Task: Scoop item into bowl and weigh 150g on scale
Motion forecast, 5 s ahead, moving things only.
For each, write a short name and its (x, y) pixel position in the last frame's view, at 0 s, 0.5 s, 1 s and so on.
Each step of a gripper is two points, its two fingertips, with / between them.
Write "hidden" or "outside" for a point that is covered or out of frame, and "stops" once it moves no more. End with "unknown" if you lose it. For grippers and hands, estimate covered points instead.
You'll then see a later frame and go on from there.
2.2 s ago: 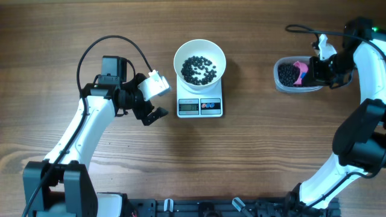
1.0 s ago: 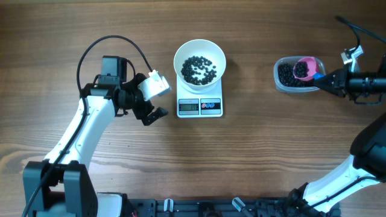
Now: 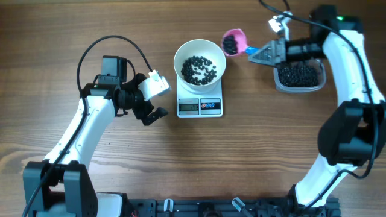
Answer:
pink scoop with blue handle: (237, 44) (214, 51) hidden (227, 33) (303, 57) (295, 70) (290, 73) (314, 71) (299, 54) (245, 27) (216, 54)
robot's right gripper: (247, 58)/(247, 58) (222, 64)/(223, 64) (217, 60)/(218, 59) (241, 49)/(241, 49) (306, 69)/(307, 69) (293, 86)/(294, 86) (287, 93)/(288, 93) (311, 88)/(312, 88) (296, 73)/(296, 73) (246, 50)/(246, 50) (219, 74)/(220, 74)

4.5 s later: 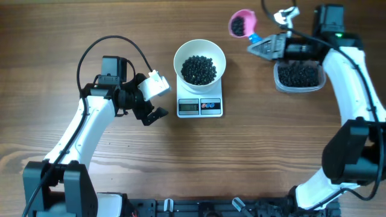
pink scoop with blue handle: (245, 27) (216, 54) hidden hidden (247, 45) (308, 62) (312, 66) (303, 70) (299, 75) (299, 75) (309, 75)
robot's right gripper: (246, 50)/(246, 50) (219, 74)/(220, 74) (217, 76)/(218, 75) (217, 66)/(218, 66) (284, 51)/(285, 51) (318, 81)/(319, 81) (313, 87)/(313, 87) (301, 94)/(301, 94) (295, 96)/(296, 96) (296, 94)/(296, 94) (308, 93)/(308, 93)

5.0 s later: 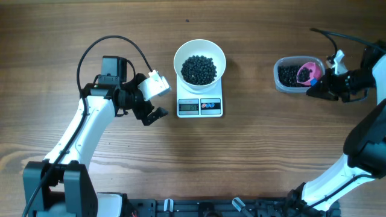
pink scoop with blue handle: (309, 75) (304, 64) (248, 54) (210, 57) hidden hidden hidden hidden (311, 54) (303, 64) (295, 73)
robot's right gripper: (308, 93)/(308, 93) (307, 85)/(307, 85) (249, 75)/(249, 75) (213, 78)/(213, 78) (216, 73)/(217, 73) (215, 69)/(215, 69) (220, 63)/(220, 63) (303, 51)/(304, 51) (312, 79)/(312, 79) (303, 93)/(303, 93) (292, 96)/(292, 96)

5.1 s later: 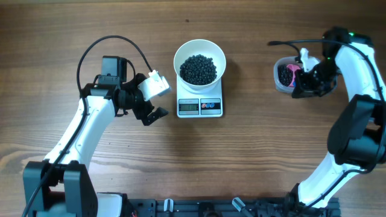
pink scoop with blue handle: (294, 75) (289, 66) (283, 57) (228, 45) (207, 53) hidden (286, 28) (313, 59) (300, 75) (292, 75) (297, 77)
robot's right gripper: (294, 96)/(294, 96) (307, 93)/(307, 93) (287, 81)/(288, 82) (235, 67)/(235, 67) (223, 68)/(224, 68) (223, 67)/(224, 66) (299, 54)/(300, 54) (312, 86)/(313, 86) (302, 98)/(302, 98) (289, 102)/(290, 102) (295, 100)/(296, 100)

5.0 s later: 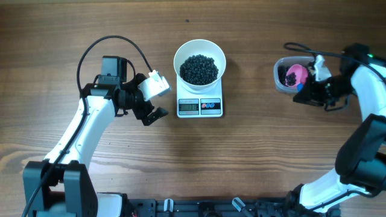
pink scoop with blue handle: (297, 77) (296, 63) (236, 53) (211, 52) hidden (301, 30) (300, 40) (299, 55) (299, 71) (299, 70) (300, 68)
robot's right gripper: (295, 100)/(296, 100) (296, 86)/(296, 86) (235, 76)/(235, 76) (224, 78)/(225, 78) (224, 67)/(225, 67) (272, 52)/(273, 52) (314, 73)/(314, 73) (305, 88)/(305, 88) (299, 94)/(299, 94) (292, 97)/(293, 97) (300, 90)/(301, 90)

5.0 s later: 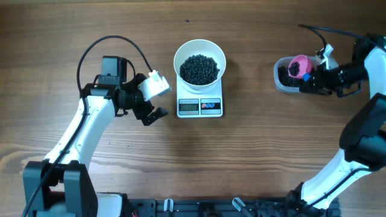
pink scoop with blue handle: (300, 68) (270, 45) (218, 43) (216, 44) (213, 45) (211, 46) (212, 45) (212, 45) (210, 46) stops
robot's right gripper: (300, 90)/(301, 90) (270, 71)/(270, 71) (225, 70)/(225, 69) (219, 62)/(219, 61) (220, 67)/(220, 66) (219, 71)/(219, 71) stops

